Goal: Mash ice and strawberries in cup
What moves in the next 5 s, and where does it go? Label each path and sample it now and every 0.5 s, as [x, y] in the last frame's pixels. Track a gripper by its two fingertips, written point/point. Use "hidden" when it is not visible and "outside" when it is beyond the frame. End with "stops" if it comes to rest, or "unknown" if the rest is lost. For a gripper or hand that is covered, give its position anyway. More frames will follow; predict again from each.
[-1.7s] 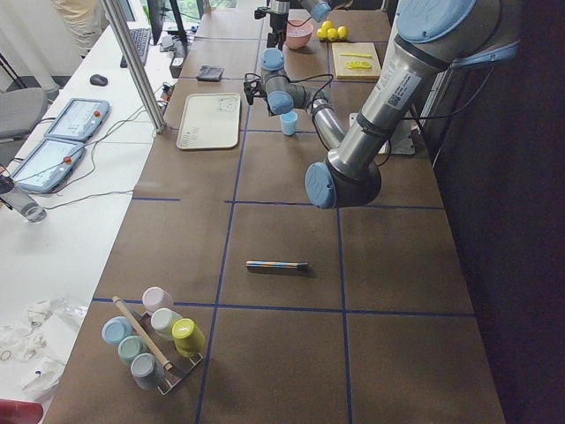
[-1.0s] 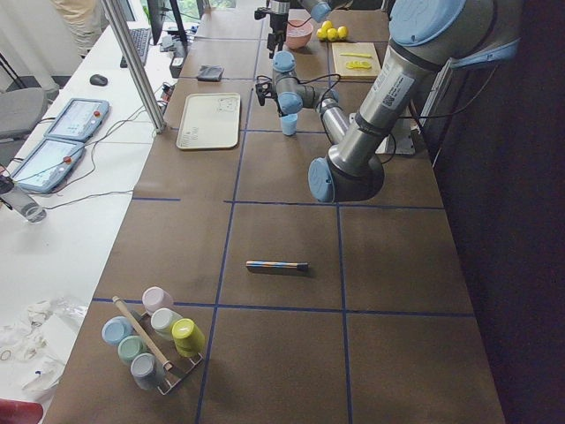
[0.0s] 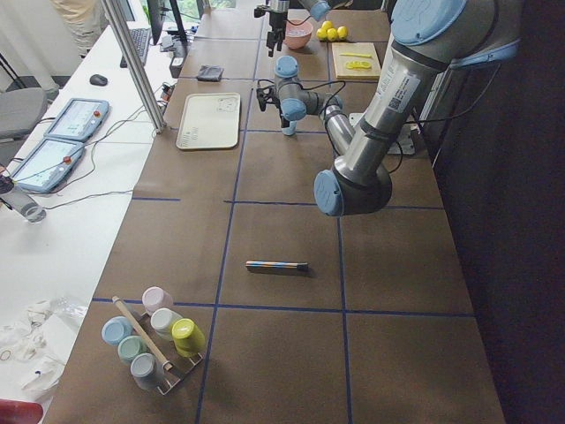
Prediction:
steel muddler with black tip: [277, 266] [277, 266] [277, 266] [277, 266] [277, 266] [277, 266] [277, 266] [277, 266] [277, 265] [279, 254] [279, 223]
robot's left gripper: [284, 127]/[280, 109] [276, 166]/[276, 147] [260, 224]/[267, 205] [255, 262]/[261, 241] [256, 273]/[260, 251] [258, 276]/[261, 254] [258, 275]/[260, 254] [259, 275]/[260, 255] [261, 274]/[262, 259] [262, 269]/[263, 262] [261, 229]/[263, 222]
robot's right gripper: [271, 58]/[279, 52] [271, 46]/[277, 40] [272, 41]/[277, 34] stops

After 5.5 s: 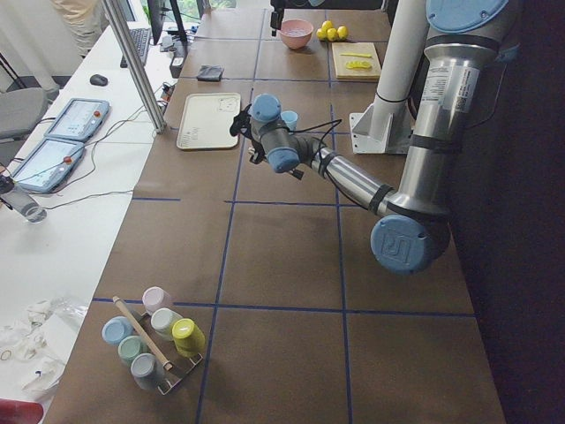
steel muddler with black tip: [276, 163] [281, 108] [283, 82] [283, 78] [285, 83] [286, 90] [288, 96] [288, 101] [287, 97] [284, 82] [275, 99]
robot's left gripper: [261, 156]/[264, 150] [269, 93]/[274, 88] [276, 67]/[281, 64] [274, 66]/[280, 63] [274, 73]/[280, 71] [276, 79]/[282, 76] [281, 84]/[286, 81] [281, 90]/[286, 87] [281, 81]/[287, 78] [277, 65]/[283, 63] [263, 82]/[268, 79]
robot's right gripper: [274, 37]/[278, 31] [273, 34]/[278, 28] [273, 28]/[278, 22] stops

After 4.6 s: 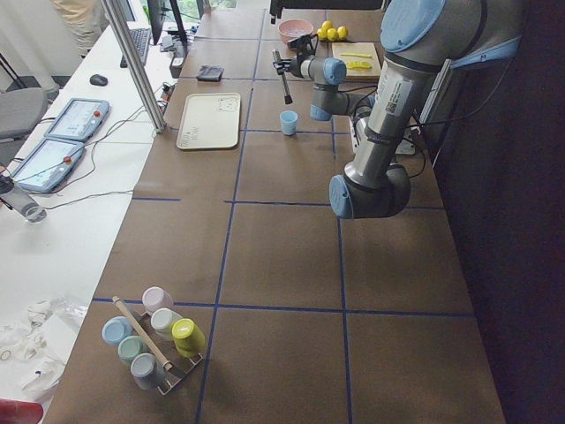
steel muddler with black tip: [282, 77] [271, 109] [260, 142] [259, 186] [270, 238] [276, 271] [277, 278] [277, 283] [277, 286] stops
robot's left gripper: [274, 65]/[279, 63] [258, 91]/[262, 89] [239, 129]/[243, 125] [240, 186]/[243, 180] [253, 244]/[255, 237] [260, 280]/[262, 273] [260, 288]/[262, 281] [260, 290]/[261, 283] [260, 293]/[262, 284] [259, 296]/[261, 278] [244, 295]/[249, 274]
robot's right gripper: [273, 25]/[278, 20] [273, 25]/[279, 20] [273, 26]/[279, 20] [272, 24]/[277, 18] [272, 16]/[275, 9] [274, 11]/[276, 3] [274, 11]/[276, 3] [274, 11]/[276, 3] [274, 10]/[276, 3] [274, 10]/[276, 2] [276, 6]/outside

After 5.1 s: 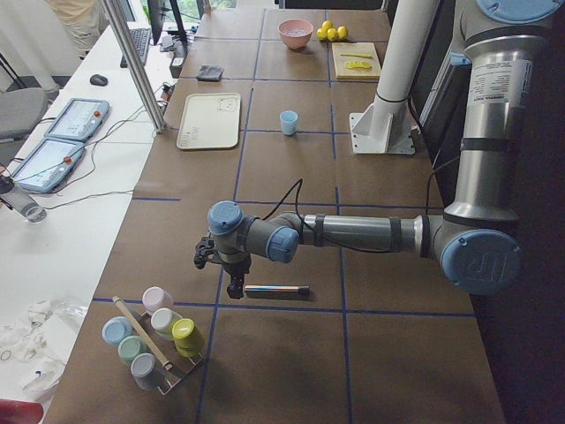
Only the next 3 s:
robot's left gripper: [242, 296]/[247, 275] [230, 306]/[236, 276] [237, 292]/[239, 258] [243, 291]/[246, 258] [243, 284]/[246, 252] [251, 277]/[255, 246] [256, 275]/[260, 243]

